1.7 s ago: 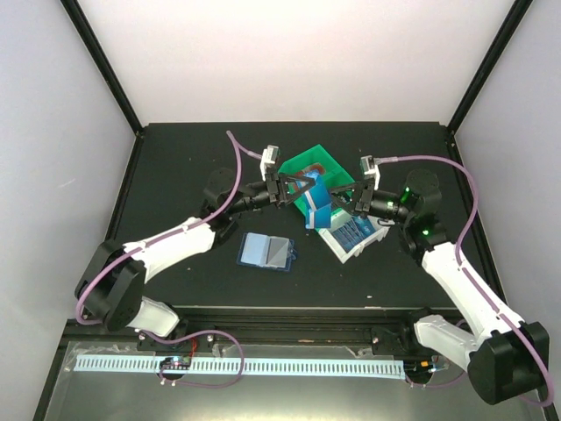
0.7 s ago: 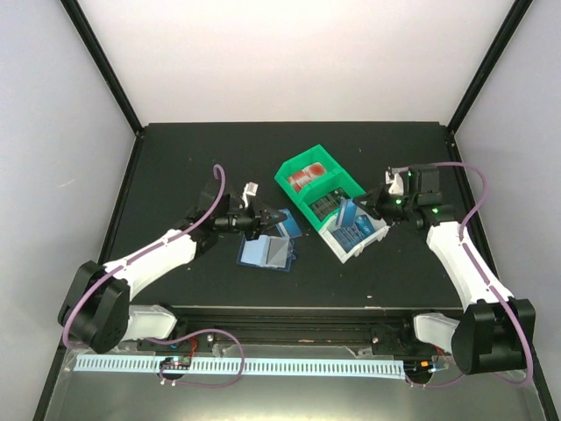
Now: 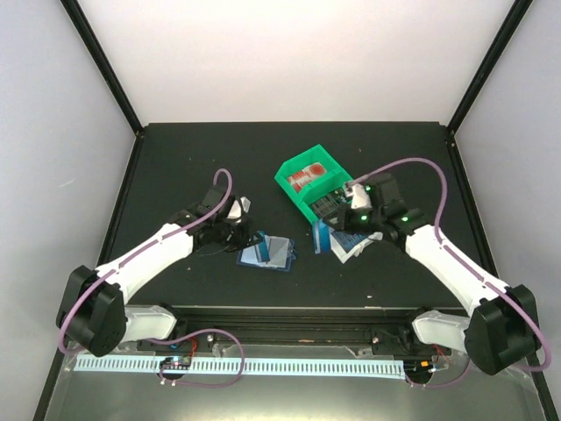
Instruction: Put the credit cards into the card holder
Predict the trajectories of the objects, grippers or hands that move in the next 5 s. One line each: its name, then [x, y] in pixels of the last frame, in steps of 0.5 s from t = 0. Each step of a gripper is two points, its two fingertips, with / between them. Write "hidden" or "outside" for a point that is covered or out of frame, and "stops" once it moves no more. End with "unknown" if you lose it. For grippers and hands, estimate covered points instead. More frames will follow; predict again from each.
blue credit card: [321, 237] [302, 260] [290, 278] [292, 282] [292, 274] [289, 264] [287, 257] stops
right gripper: [323, 219]/[325, 223] [300, 242]/[303, 245] [286, 260]/[290, 262] [287, 265]/[291, 266] [288, 258]/[291, 260] [287, 248]/[290, 250] [286, 241]/[289, 244] stops

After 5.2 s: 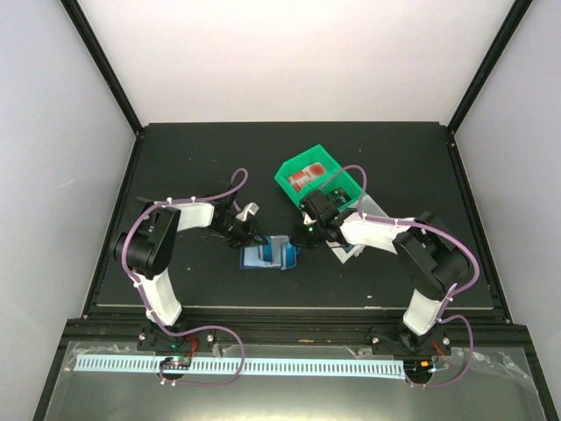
blue credit card: [265, 250] [267, 251] [268, 253] [268, 255] [267, 256] [268, 255] [270, 255] [275, 254] [280, 252] stops
blue credit card: [288, 255] [288, 255] [288, 255] [288, 255] [288, 255] [288, 255] [293, 254] [299, 252] [302, 251] [313, 252] [320, 264]
left gripper: [267, 241]/[265, 244] [273, 241]/[264, 246] [278, 240]/[259, 249] [277, 242]/[255, 252] [273, 246]/[251, 255] [273, 251]/[251, 261] [273, 252]/[254, 261] [278, 253]/[261, 260] [285, 252]/[268, 255] [284, 255]/[272, 257] [281, 262]/[269, 266]
right gripper: [290, 241]/[293, 244] [290, 241]/[293, 244] [290, 241]/[293, 244] [290, 241]/[293, 244] [290, 241]/[293, 244] [290, 241]/[293, 244] [293, 239]/[295, 242] [297, 238]/[300, 240] [300, 239]/[303, 241] [309, 241]/[312, 243] [314, 253]/[318, 254]

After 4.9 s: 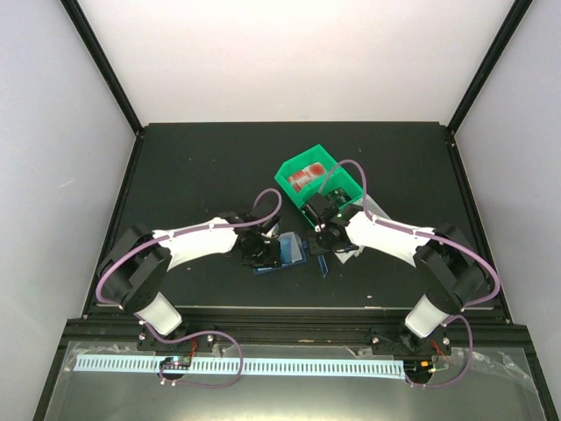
blue credit card: [281, 251] [281, 251] [281, 250] [280, 250] [275, 249] [276, 248] [276, 248] [274, 247] stops
blue credit card: [322, 263] [313, 268] [312, 269] [311, 269] [308, 270] [306, 269] [305, 269] [305, 268] [308, 261] [308, 257] [305, 257]
left gripper: [280, 262]/[269, 266] [283, 263]/[272, 267] [290, 261]/[281, 264] [289, 261]/[281, 264] [276, 256]/[273, 261] [281, 256]/[277, 263] [285, 257]/[282, 265] [291, 256]/[285, 265] [283, 248]/[278, 257] [281, 250]/[276, 258] [287, 248]/[281, 255]
right gripper: [316, 253]/[319, 253] [308, 257]/[311, 258] [306, 258]/[309, 259] [305, 258]/[309, 259] [302, 258]/[305, 259] [301, 257]/[304, 258] [300, 256]/[303, 257] [300, 256]/[303, 257] [303, 250]/[307, 251] [303, 246]/[307, 247] [300, 245]/[303, 246]

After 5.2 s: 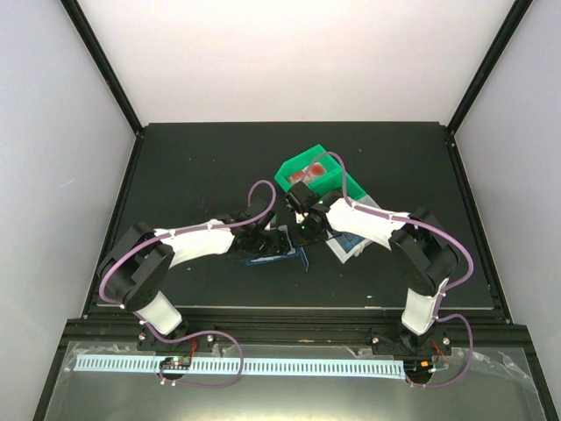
blue credit card: [303, 257] [308, 259] [298, 270] [292, 268] [290, 264] [289, 260] [296, 253] stops
left gripper: [290, 247]/[284, 253] [288, 247]/[282, 254] [284, 248]/[279, 255] [281, 249]/[276, 255] [280, 249]/[275, 256] [278, 249]/[273, 256] [277, 246]/[271, 254] [277, 245]/[272, 253] [277, 245]/[272, 252] [274, 245]/[269, 252] [271, 247]/[266, 254]
right gripper: [298, 245]/[302, 246] [302, 247]/[306, 248] [293, 255]/[297, 256] [286, 253]/[290, 254] [286, 249]/[290, 250] [285, 246]/[289, 247] [292, 241]/[295, 242] stops

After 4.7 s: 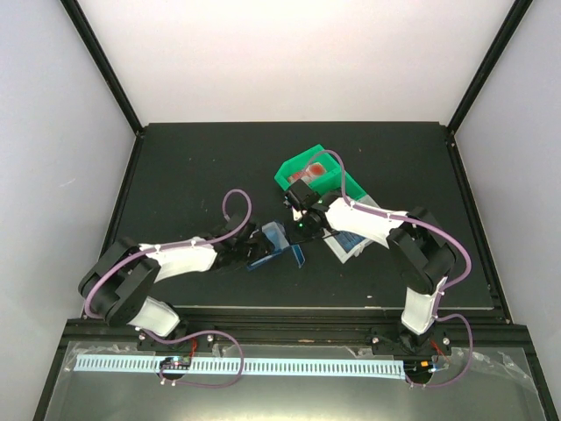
blue credit card: [298, 253] [297, 254] [295, 257] [293, 260] [292, 263] [292, 263] [292, 263] [292, 263] [292, 263] [292, 263] [302, 256]
left gripper: [273, 246]/[267, 253] [269, 248]/[264, 255] [268, 248]/[264, 254] [264, 249]/[261, 254] [260, 250]/[258, 254] [260, 247]/[258, 252] [265, 245]/[262, 249] [268, 245]/[266, 249] [271, 243]/[268, 249] [274, 242]/[270, 248] [276, 238]/[272, 246]

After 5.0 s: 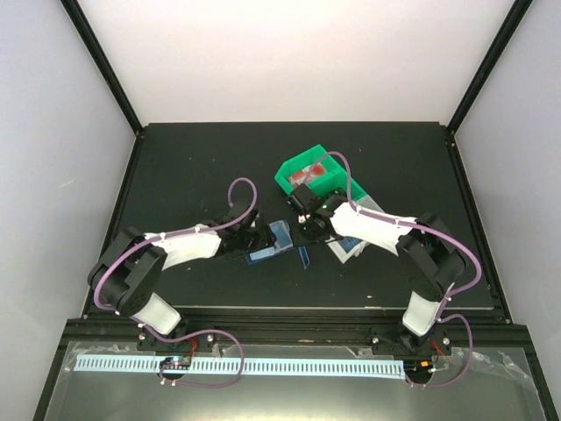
blue credit card: [274, 238] [280, 235] [283, 233] [283, 233] [286, 232] stops
blue credit card: [303, 255] [300, 244] [309, 242] [314, 240] [311, 244] [309, 243] [304, 235] [299, 231] [289, 227] stops
blue card holder with clear sleeves: [267, 243] [273, 239] [278, 238] stops
left gripper: [276, 238]/[272, 246] [280, 233]/[275, 241] [283, 231]/[279, 239] [286, 231]/[280, 238] [290, 228]/[284, 235] [291, 226]/[285, 234] [289, 221]/[282, 231] [269, 224]/[264, 236] [253, 230]/[250, 242] [254, 235]/[250, 245] [259, 237]/[254, 245]
right gripper: [298, 245]/[302, 246] [294, 234]/[297, 235] [303, 232]/[307, 232] [308, 231]/[311, 231] [305, 234]/[308, 234] [304, 234]/[307, 234] [301, 227]/[304, 227] [297, 220]/[301, 222] [287, 212]/[291, 215] stops

